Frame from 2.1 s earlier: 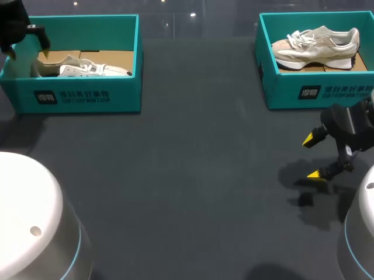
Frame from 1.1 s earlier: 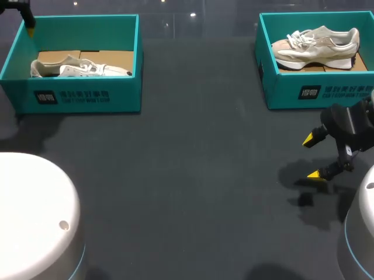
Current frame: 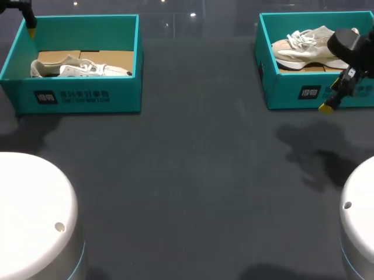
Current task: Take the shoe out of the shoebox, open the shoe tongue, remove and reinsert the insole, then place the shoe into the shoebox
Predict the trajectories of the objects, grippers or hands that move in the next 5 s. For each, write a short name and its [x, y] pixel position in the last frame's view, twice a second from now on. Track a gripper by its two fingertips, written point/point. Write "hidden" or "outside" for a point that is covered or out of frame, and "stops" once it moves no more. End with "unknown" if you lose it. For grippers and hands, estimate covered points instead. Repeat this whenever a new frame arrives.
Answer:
robot's right gripper: [322, 112]/[332, 93] [335, 86]/[354, 71] [336, 61]/[364, 55] [339, 20]/[369, 15] [339, 14]/[369, 10] [330, 16]/[361, 11] [329, 15]/[358, 9] [336, 26]/[365, 22] [339, 39]/[367, 36] [344, 46]/[365, 44] [347, 50]/[367, 49]

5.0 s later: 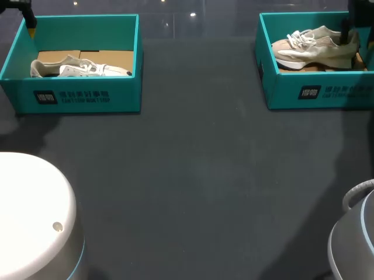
white and beige sneaker: [316, 50] [317, 50] [316, 50] [316, 50] [314, 49] [312, 45] [315, 35] [323, 31] [328, 17] [328, 6] [319, 10]
robot's right gripper: [347, 50]/[367, 49] [346, 54]/[365, 52] [346, 52]/[362, 51] [343, 53]/[358, 52] [347, 53]/[352, 53] [348, 49]/[353, 48] [355, 36]/[360, 36] [366, 29]/[372, 28] [372, 13]/outside outside outside

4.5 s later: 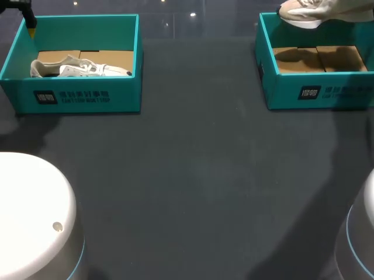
white and beige sneaker: [328, 6] [319, 10] [304, 22] [277, 45] [253, 77] [230, 117] [214, 137] [208, 140] [191, 156] [186, 165] [189, 168]
robot's right gripper: outside outside [355, 13]/[361, 11] [327, 38]/[333, 36] [313, 72]/[320, 71] [285, 118]/[293, 117] [270, 134]/[277, 133] [270, 138]/[276, 137] [243, 156]/[249, 155] [238, 163]/[244, 163] [242, 168]/[248, 167]

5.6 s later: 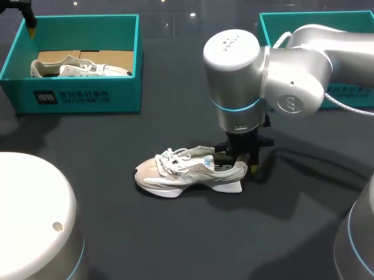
robot's right gripper: [243, 170]/[249, 170] [228, 167]/[255, 165] [236, 148]/[268, 143] [266, 152]/[294, 142] [289, 159]/[301, 146] [300, 166]/[293, 148] [305, 174]/[299, 151] [305, 178]/[301, 154] [296, 182]/[296, 158] [282, 185]/[282, 160] [277, 187]/[277, 161]

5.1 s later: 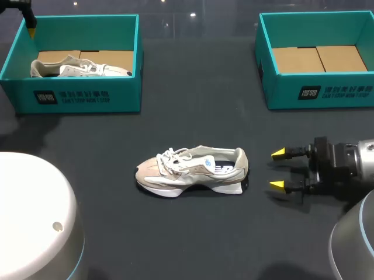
robot's right gripper: [272, 186]/[273, 161] [257, 186]/[261, 161] [247, 185]/[250, 160] [240, 184]/[243, 159] [238, 185]/[240, 160] [237, 186]/[239, 160] [231, 186]/[234, 160] [225, 187]/[227, 160] [221, 187]/[223, 161] [219, 186]/[220, 163] [219, 186]/[218, 162]

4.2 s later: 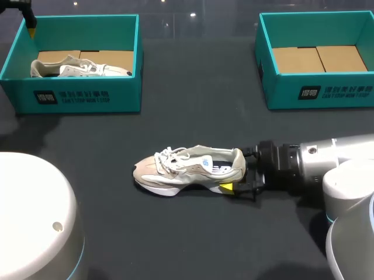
robot's left gripper: [30, 36]/outside [30, 36]/outside [30, 36]/outside [30, 36]/outside [39, 38]/[5, 41] [57, 53]/[25, 64] [79, 67]/[59, 86] [99, 81]/[97, 102] [115, 91]/[132, 109] [137, 115]/[169, 126] [145, 128]/[181, 128]

